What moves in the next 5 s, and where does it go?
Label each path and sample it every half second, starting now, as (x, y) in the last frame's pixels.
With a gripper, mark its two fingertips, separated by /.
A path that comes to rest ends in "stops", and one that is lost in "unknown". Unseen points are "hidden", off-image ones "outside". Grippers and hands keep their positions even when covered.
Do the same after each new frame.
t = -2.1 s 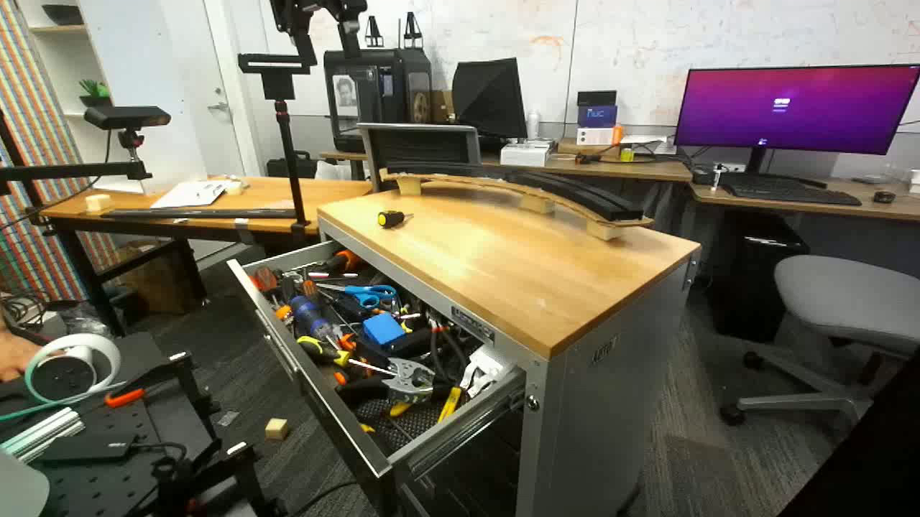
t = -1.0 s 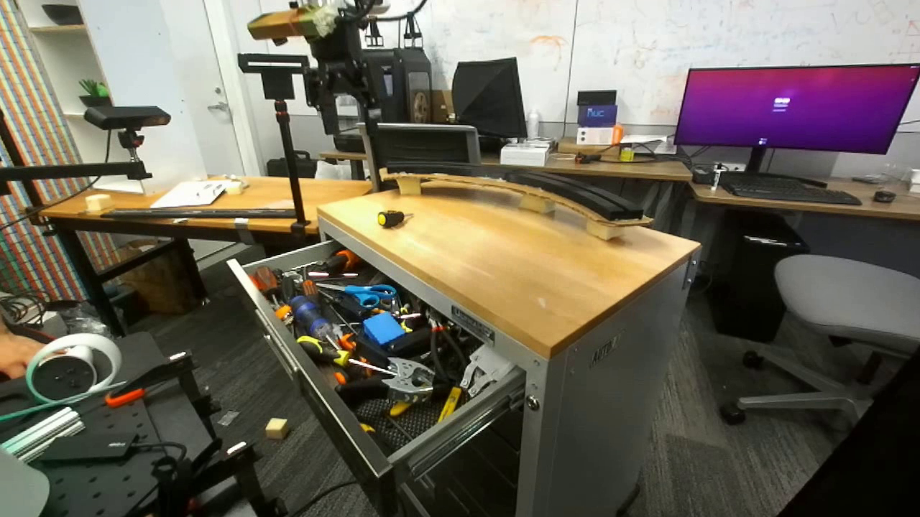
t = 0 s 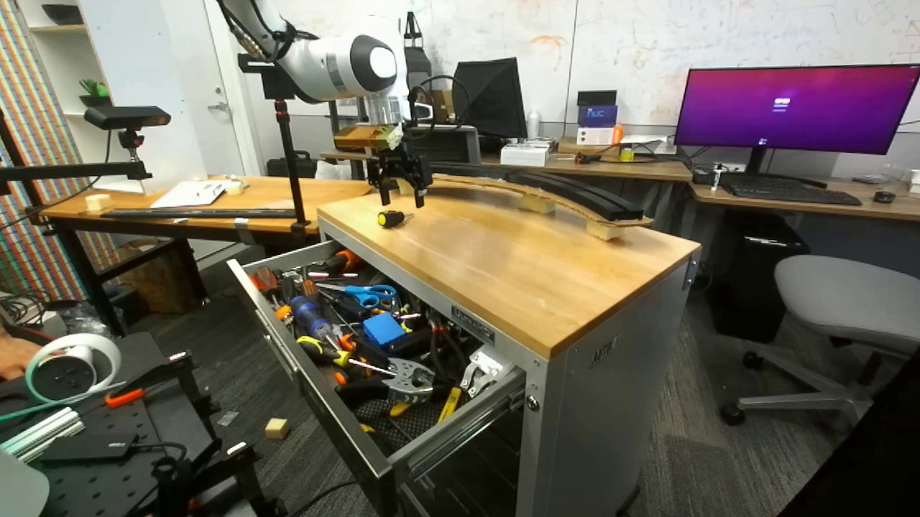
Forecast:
stubby black and yellow screwdriver: (392, 218) (383, 219) (373, 220) (346, 239) (329, 290) (325, 306) stops
gripper: (420, 207)/(389, 206) (395, 223)/(379, 219) (385, 224)/(371, 220) (345, 230)/(328, 226) (336, 235)/(307, 228) (356, 261)/(309, 248) (337, 306)/(297, 290) (353, 262)/(323, 250) (361, 191)/(324, 181) (326, 248)/(308, 241) (318, 271)/(315, 270)

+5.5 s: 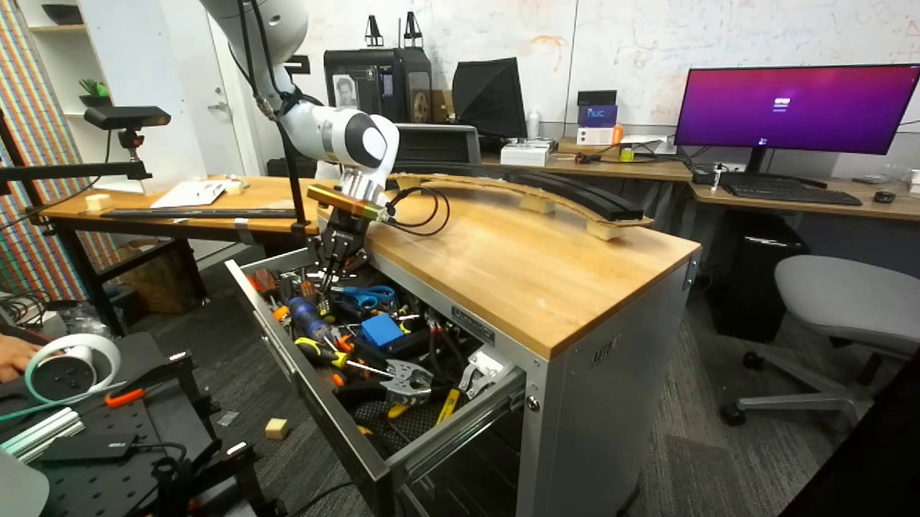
metal tool drawer: (368, 346) (367, 347) (365, 348) (365, 348) (365, 348) (365, 348) (374, 342) (408, 324) (438, 309) (455, 300) (463, 296)
gripper: (327, 295)/(324, 294) (332, 296)/(325, 295) (355, 257)/(324, 249) (364, 295)/(330, 277) (303, 361)/(295, 323) (265, 398)/(268, 375) (289, 391)/(290, 389) (350, 349)/(349, 348) (384, 319)/(382, 319) (405, 310)/(403, 311) (408, 297)/(402, 299)

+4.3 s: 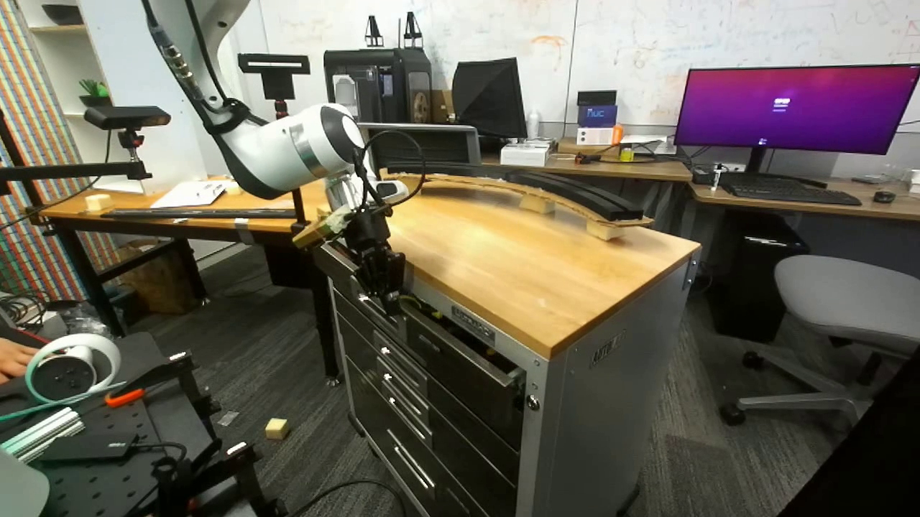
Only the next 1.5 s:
gripper: (397, 314)/(394, 315) (410, 304)/(407, 306) (406, 261)/(390, 266) (409, 151)/(379, 157)

